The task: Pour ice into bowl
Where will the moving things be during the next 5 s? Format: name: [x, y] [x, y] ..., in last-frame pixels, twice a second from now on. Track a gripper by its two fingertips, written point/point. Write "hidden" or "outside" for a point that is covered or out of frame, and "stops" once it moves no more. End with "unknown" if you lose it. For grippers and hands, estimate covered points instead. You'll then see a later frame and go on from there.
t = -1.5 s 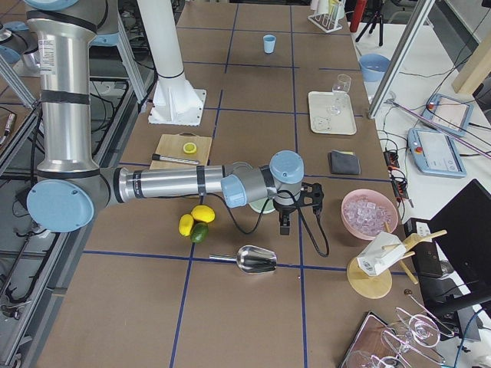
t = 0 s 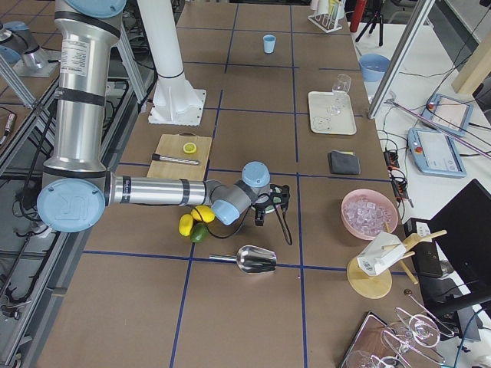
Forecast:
light green bowl: [263, 201] [263, 199] [268, 166] [274, 129] [273, 100] [266, 88] [262, 85] [260, 84] [261, 83] [263, 82] [265, 81]
light blue cup: [269, 44] [269, 44] [269, 44] [269, 44] [269, 44] [269, 44] [269, 44] [269, 44] [271, 42] [273, 38] [275, 34]
robot's left gripper: outside/[278, 2] outside/[278, 2] outside/[278, 2] [276, 6]/[272, 13] [268, 23]/[266, 30] [264, 33]/[262, 40] [268, 37]/[267, 45] [270, 39]/[269, 47] [271, 41]/[270, 49] [275, 38]/[274, 44] [278, 32]/[277, 38]
robot's right gripper: [264, 201]/[262, 221] [261, 206]/[261, 213] [262, 189]/[262, 190] [272, 141]/[272, 142] [266, 105]/[265, 106] [260, 95]/[259, 96] [257, 92]/[256, 93] [255, 91]/[255, 91] [255, 90]/[255, 90] [257, 88]/[257, 88] [260, 88]/[260, 88]

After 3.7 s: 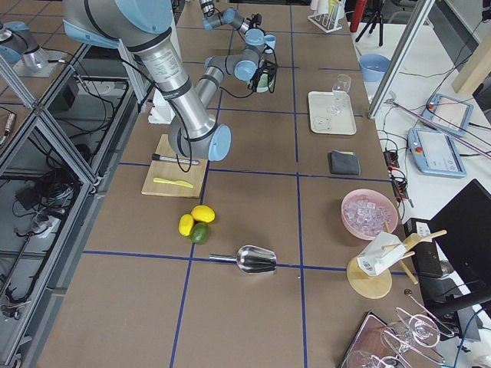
light blue cup: [269, 44] [272, 40] [274, 36] [276, 34] [275, 35] [271, 45] [267, 52] [267, 53] [268, 54] [269, 52] [271, 51]
robot's left gripper: [270, 40]/[270, 48] [272, 42]/[271, 48] [277, 35]/[276, 41] [278, 31]/[277, 38] [279, 32]/[277, 38] [278, 42]/[275, 50] [271, 48]/[268, 58] [271, 47]/[267, 58] [272, 48]/[269, 59] [273, 49]/[270, 58] [274, 47]/[272, 55]
robot's right gripper: [255, 90]/[254, 91] [256, 89]/[255, 89] [258, 88]/[257, 88] [262, 87]/[261, 89] [263, 80]/[259, 91] [260, 88]/[256, 103] stops

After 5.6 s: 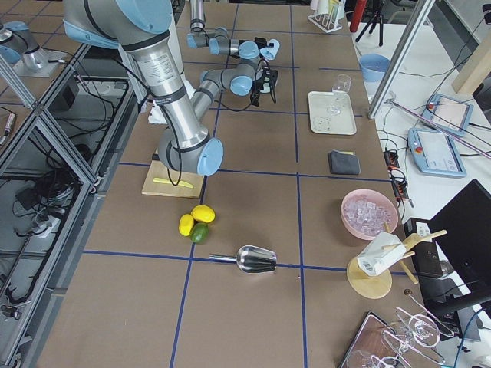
light blue cup: [271, 49] [271, 49] [270, 48] [269, 49] [269, 49] [270, 45] [271, 42] [273, 38] [278, 31] stops
robot's left gripper: [274, 45]/[272, 52] [274, 45]/[272, 52] [274, 43]/[272, 51] [273, 48]/[269, 56] [276, 45]/[270, 54] [278, 40]/[272, 50] [277, 39]/[272, 48] [276, 35]/[271, 44] [281, 29]/[277, 37] [283, 28]/[280, 36] [280, 31]/[278, 36]
robot's right gripper: [261, 90]/[257, 105] [261, 90]/[257, 105] [261, 90]/[257, 105] [261, 90]/[257, 105] [260, 89]/[256, 104] [258, 87]/[253, 101] [262, 80]/[257, 94] [268, 77]/[263, 91] [267, 80]/[262, 93] [262, 86]/[259, 95] [262, 89]/[262, 89]

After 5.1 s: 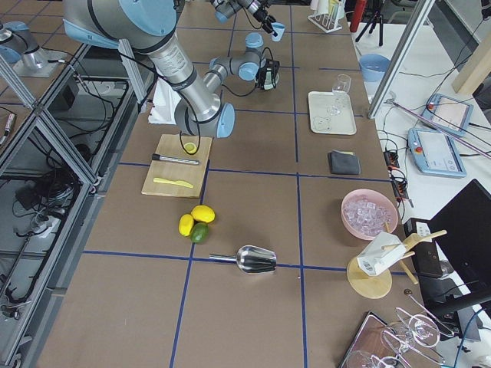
light green bowl: [268, 81] [270, 81] [272, 81] [273, 84] [272, 91] [271, 98] [271, 114] [272, 131] [268, 156] [265, 181] [259, 195]
light blue cup: [278, 31] [276, 32] [274, 33] [272, 35] [271, 38] stops
robot's left gripper: [280, 31]/[277, 36] [280, 26]/[279, 30] [276, 31]/[275, 35] [272, 36]/[271, 41] [271, 35]/[270, 41] [271, 33]/[270, 40] [272, 25]/[269, 33] [281, 13]/[277, 22] [285, 5]/[281, 15] [287, 0]/[282, 11] [287, 0]/[282, 11]
robot's right gripper: [263, 88]/[262, 89] [269, 81]/[268, 82] [268, 87]/[268, 87] [270, 92]/[269, 92] [269, 96]/[269, 97] [269, 106]/[268, 107] [267, 124]/[267, 125] [271, 147]/[271, 148] [270, 173]/[270, 174] [263, 197]/[263, 198] [257, 207]/[256, 209]

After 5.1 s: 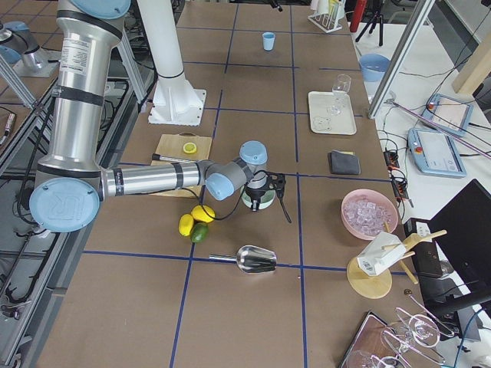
robot's left gripper: [287, 0]/[282, 11] [287, 2]/[281, 13] [288, 0]/[281, 11] outside/[276, 3] outside/[271, 1] outside outside outside outside stops
robot's right gripper: [256, 207]/[256, 210] [260, 202]/[259, 221] [262, 210]/[265, 231] [254, 218]/[257, 244] [249, 223]/[250, 250] [249, 221]/[249, 249] [248, 223]/[247, 251] [248, 224]/[246, 253] [251, 223]/[250, 252] [260, 223]/[259, 252] [263, 223]/[263, 252]

